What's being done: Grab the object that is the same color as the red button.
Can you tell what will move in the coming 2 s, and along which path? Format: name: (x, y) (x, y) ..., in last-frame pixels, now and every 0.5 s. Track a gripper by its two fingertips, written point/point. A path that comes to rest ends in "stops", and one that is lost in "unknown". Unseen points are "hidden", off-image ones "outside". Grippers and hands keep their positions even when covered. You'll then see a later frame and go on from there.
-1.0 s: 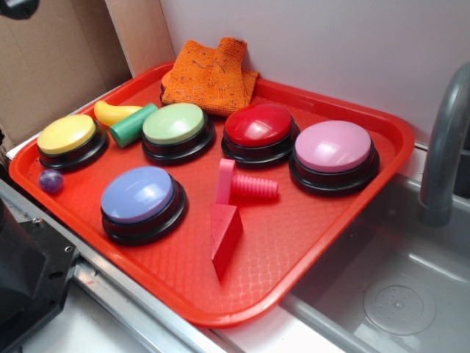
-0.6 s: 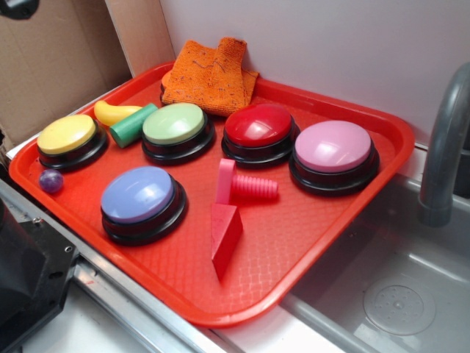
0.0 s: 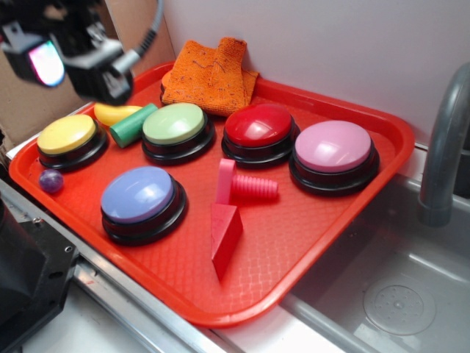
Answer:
red triangular block: (225, 236) (225, 236) (225, 236) (223, 237) (201, 211)
robot's right gripper: (62, 90)/(115, 101) (139, 192)/(207, 195) (190, 244)/(257, 244) (212, 255)/(263, 255) (206, 224)/(236, 230)

